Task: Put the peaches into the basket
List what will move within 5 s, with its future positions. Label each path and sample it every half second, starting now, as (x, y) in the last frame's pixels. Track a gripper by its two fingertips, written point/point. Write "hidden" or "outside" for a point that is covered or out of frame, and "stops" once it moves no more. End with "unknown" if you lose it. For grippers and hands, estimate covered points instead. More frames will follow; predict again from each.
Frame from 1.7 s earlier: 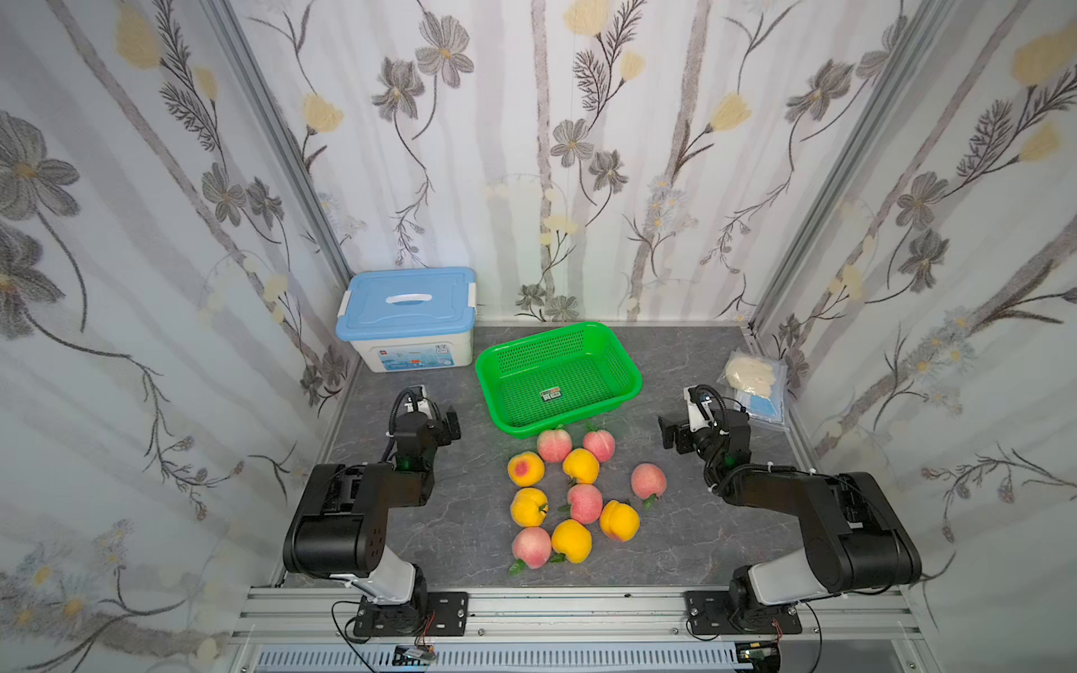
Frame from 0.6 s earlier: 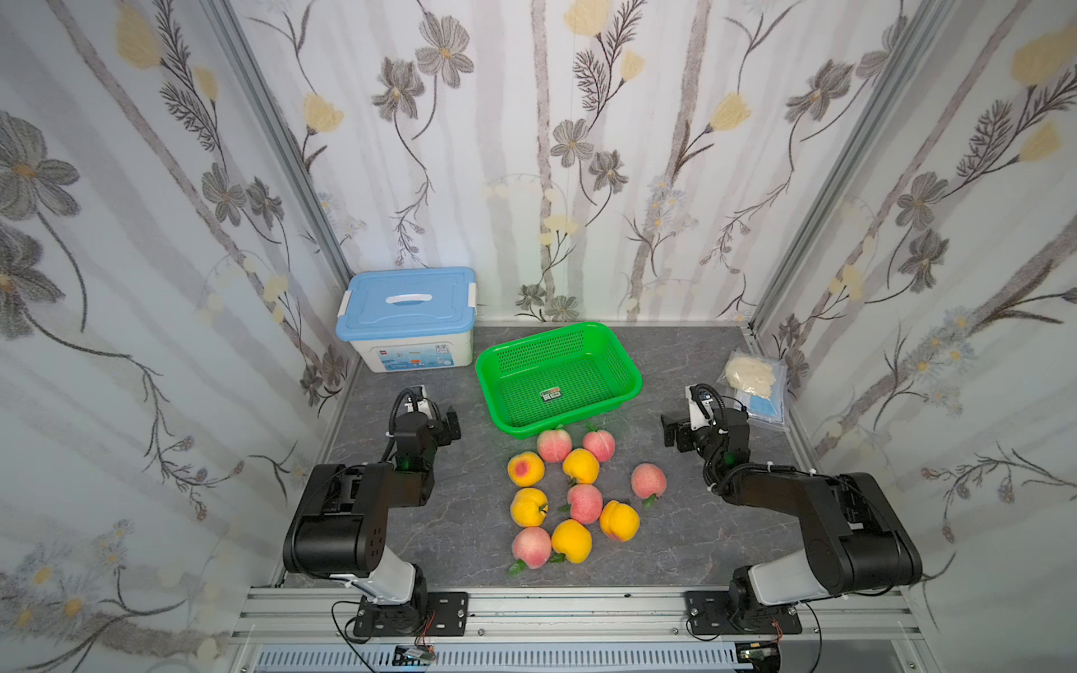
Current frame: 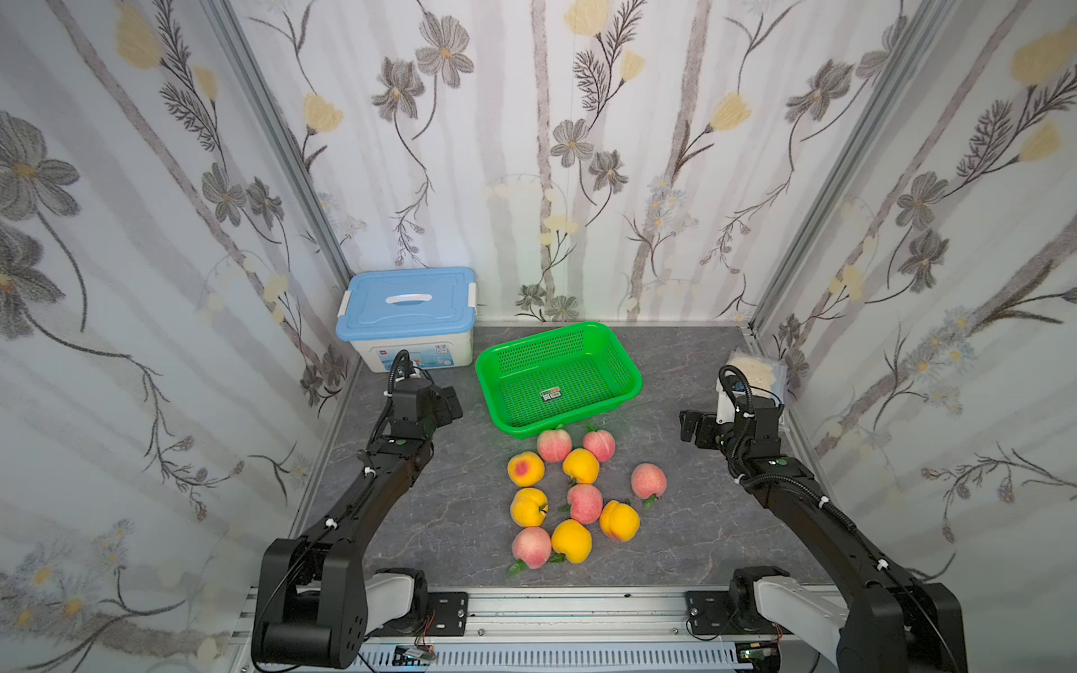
pink peach: (648, 481) (648, 481) (647, 481) (643, 479) (640, 475) (641, 472) (643, 468) (644, 466) (644, 464) stops
left gripper: (456, 397)/(448, 411) (474, 421)/(466, 435) (491, 434)/(480, 447) (500, 438)/(488, 451) stops
right gripper: (683, 417)/(697, 432) (658, 451)/(669, 470) (638, 471)/(650, 491) (627, 480)/(640, 501) (621, 482)/(634, 504) (632, 469)/(644, 492) (639, 458)/(651, 482) (634, 456)/(648, 480) (631, 454)/(646, 478) stops

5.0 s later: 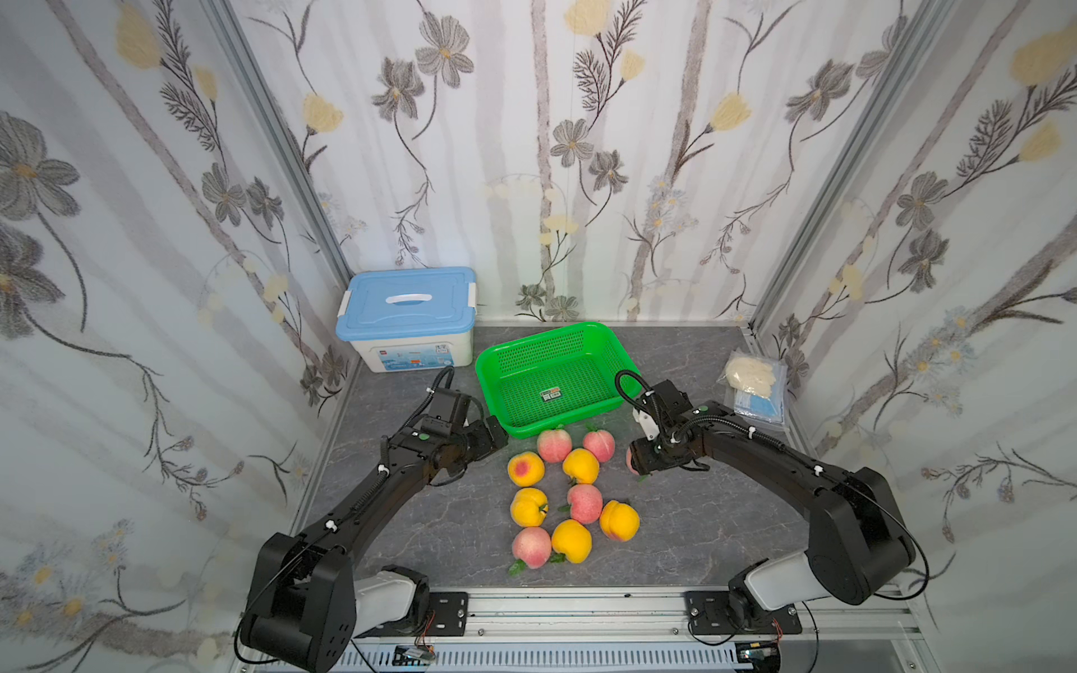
pink peach: (643, 456) (630, 418) (609, 395) (592, 380) (600, 387) (602, 396) (605, 405) (604, 409) stops
left gripper: (507, 434)/(495, 448) (511, 410)/(500, 424) (515, 405)/(502, 417) (518, 404)/(503, 416) (518, 406)/(503, 417) (518, 406)/(503, 418) (518, 407)/(503, 419) (518, 407)/(503, 419) (517, 406)/(502, 418) (512, 406)/(500, 419) (505, 409)/(495, 422)
right gripper: (631, 448)/(646, 471) (623, 411)/(638, 436) (602, 386)/(617, 410) (584, 369)/(599, 391) (590, 375)/(605, 397) (592, 384)/(607, 406) (595, 394)/(610, 415) (594, 392)/(612, 413) (595, 392)/(614, 414) (607, 418)/(625, 441) (628, 471)/(646, 493)

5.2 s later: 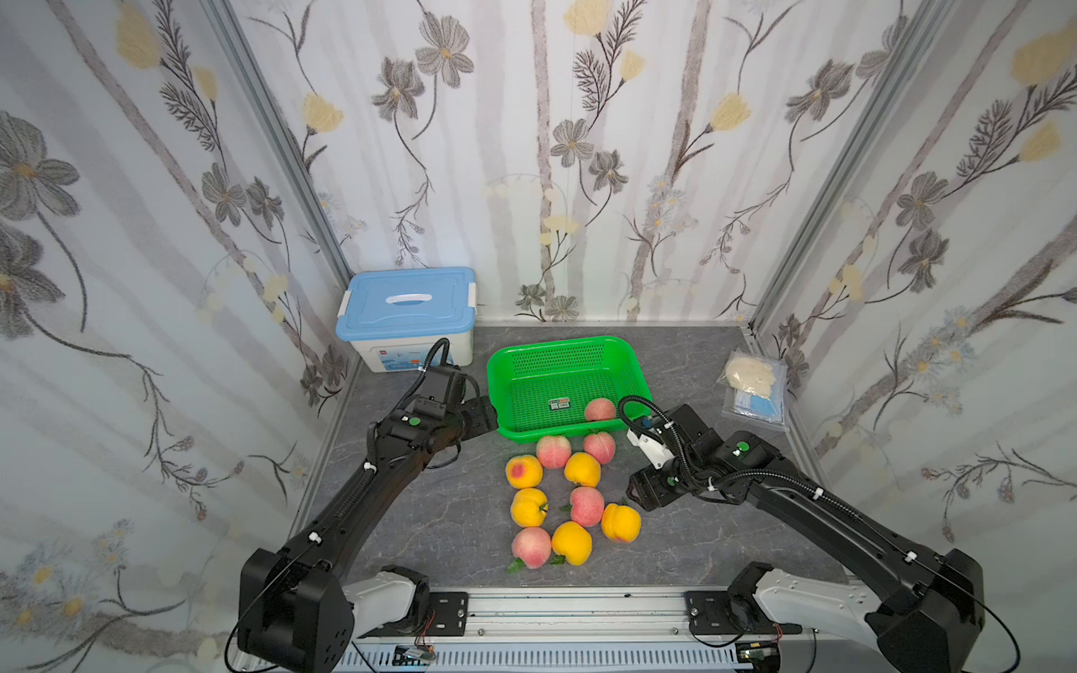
yellow peach: (621, 522) (621, 522) (621, 522) (619, 522) (619, 522) (616, 522) (616, 522) (617, 521) (628, 517) (636, 513) (648, 500)
left gripper: (496, 416)/(486, 431) (495, 442)/(483, 458) (498, 452)/(486, 467) stops
right gripper: (629, 486)/(648, 510) (623, 506)/(641, 530) (615, 513)/(633, 538) (611, 515)/(631, 542) (605, 513)/(625, 542) (599, 513)/(619, 542) (600, 513)/(619, 541) (602, 513)/(621, 540) (614, 510)/(633, 538) (623, 508)/(641, 537) (634, 498)/(653, 527)

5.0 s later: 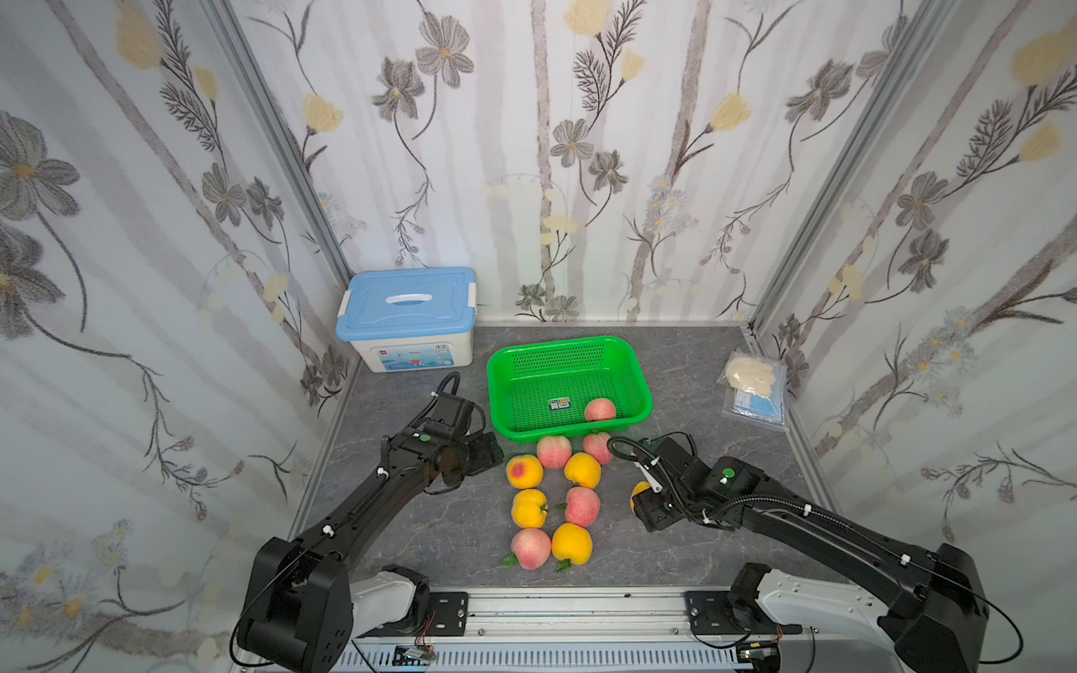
yellow peach: (648, 500) (653, 470) (646, 437) (631, 402) (606, 379) (597, 382) (596, 384) (594, 385) (594, 385) (590, 382) (585, 379)
right gripper: (634, 498)/(653, 527) (639, 470)/(658, 499) (632, 438)/(650, 466) (616, 404)/(634, 429) (591, 377)/(608, 400) (582, 374)/(601, 394) (580, 375)/(601, 393) (577, 377)/(601, 392) (576, 377)/(602, 392) (589, 380)/(613, 397) (606, 383)/(625, 403)

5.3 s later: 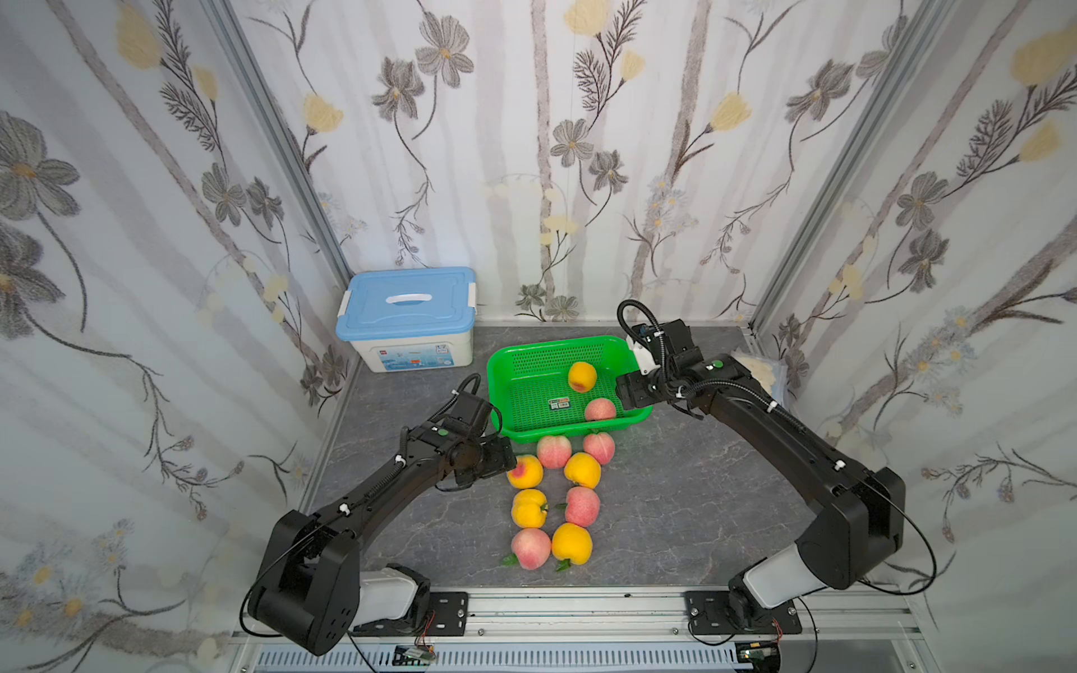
yellow peach with red spot: (525, 471) (525, 471) (525, 471) (526, 471) (526, 470) (523, 469) (519, 466) (518, 463) (517, 460) (513, 444) (512, 426)
left gripper: (515, 456)/(505, 471) (524, 453)/(514, 470) (535, 452)/(522, 471) (538, 456)/(522, 473) (540, 458)/(521, 474) (536, 457)/(518, 474) (533, 455)/(514, 472) (531, 451)/(513, 469) (529, 448)/(512, 466) (524, 434)/(509, 454) (524, 416)/(508, 435)
right gripper: (616, 385)/(633, 407) (645, 438)/(659, 464) (648, 468)/(660, 493) (639, 470)/(651, 495) stops

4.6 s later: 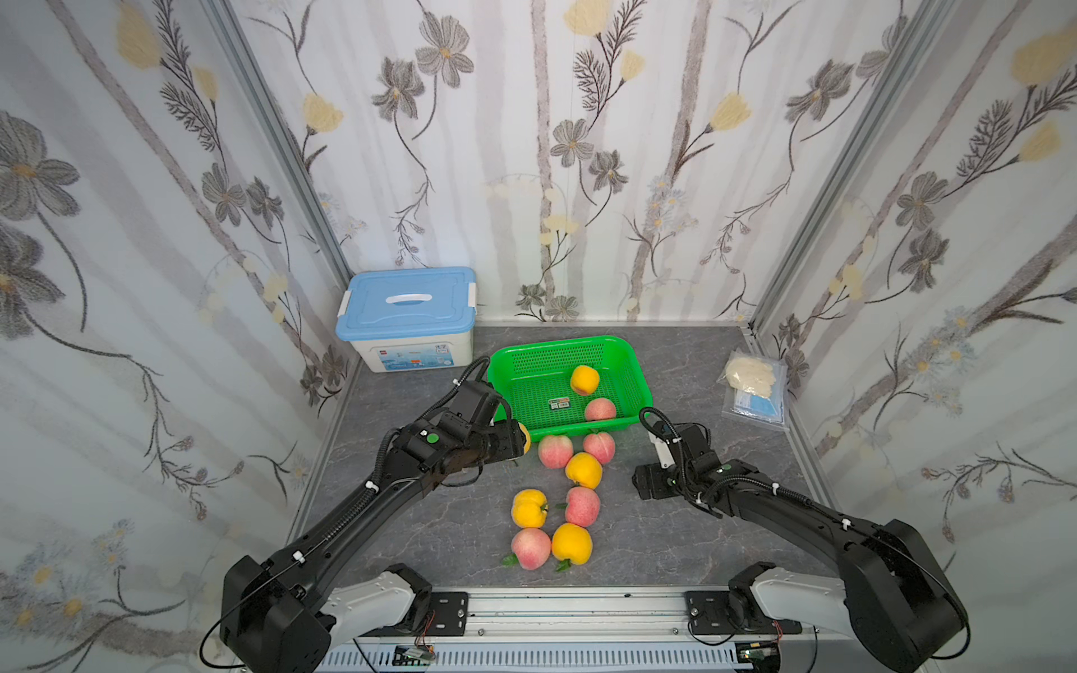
yellow peach with red spot: (512, 441) (512, 422) (512, 403) (513, 388) stops
left gripper: (523, 431)/(508, 451) (524, 412)/(508, 431) (525, 393)/(507, 412) (528, 379)/(507, 395) (535, 372)/(511, 385) (537, 373)/(511, 385) (537, 378)/(510, 389) (539, 380)/(509, 390) (542, 379)/(508, 389) (542, 372)/(508, 382) (546, 368)/(512, 378)

